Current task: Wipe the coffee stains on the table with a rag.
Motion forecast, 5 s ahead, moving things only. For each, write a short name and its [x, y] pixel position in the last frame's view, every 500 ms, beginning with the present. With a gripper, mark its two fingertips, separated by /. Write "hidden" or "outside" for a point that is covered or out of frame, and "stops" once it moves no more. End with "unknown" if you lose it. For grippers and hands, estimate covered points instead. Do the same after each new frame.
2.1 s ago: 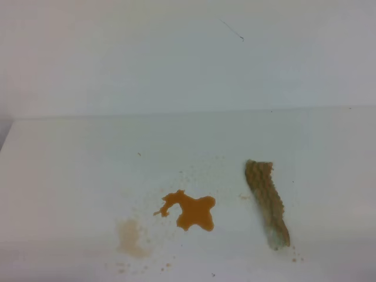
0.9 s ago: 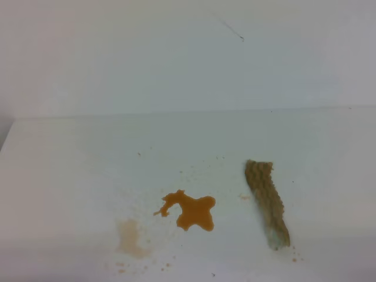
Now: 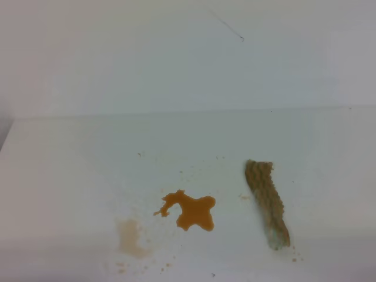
robot's right gripper: outside outside outside outside outside outside outside outside [309, 161]/[311, 155] [285, 194]/[288, 163] [275, 205]/[278, 173]

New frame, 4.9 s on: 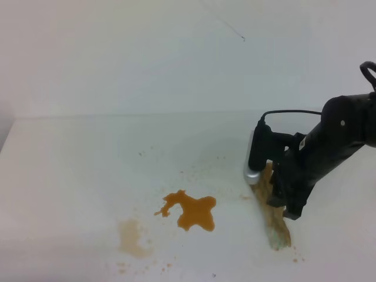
stained green rag: [268, 203] [270, 204] [265, 202] [254, 203] [218, 210] [186, 216] [176, 210] [188, 204] [191, 212] [144, 225] [158, 207]
robot's right gripper: [277, 205]/[280, 172] [270, 209]/[274, 178] [268, 209]/[272, 189] [250, 195]/[250, 193] [214, 203]/[215, 202] [180, 199]/[180, 197] [173, 201]/[173, 200] [193, 198]/[193, 197] [184, 213]/[184, 212] [139, 210]/[139, 209] [146, 208]/[146, 206]

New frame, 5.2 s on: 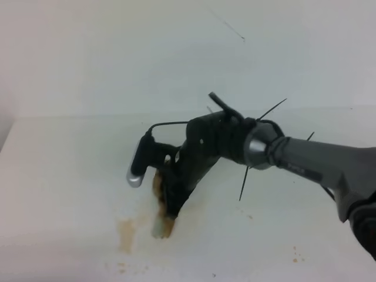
stained green rag: [164, 200] [202, 180] [234, 184] [259, 192] stops
robot's right gripper: [163, 193]/[163, 192] [210, 156]/[211, 154] [269, 159]/[270, 157] [262, 175]/[278, 155] [286, 117]/[302, 99] outside outside outside outside outside outside

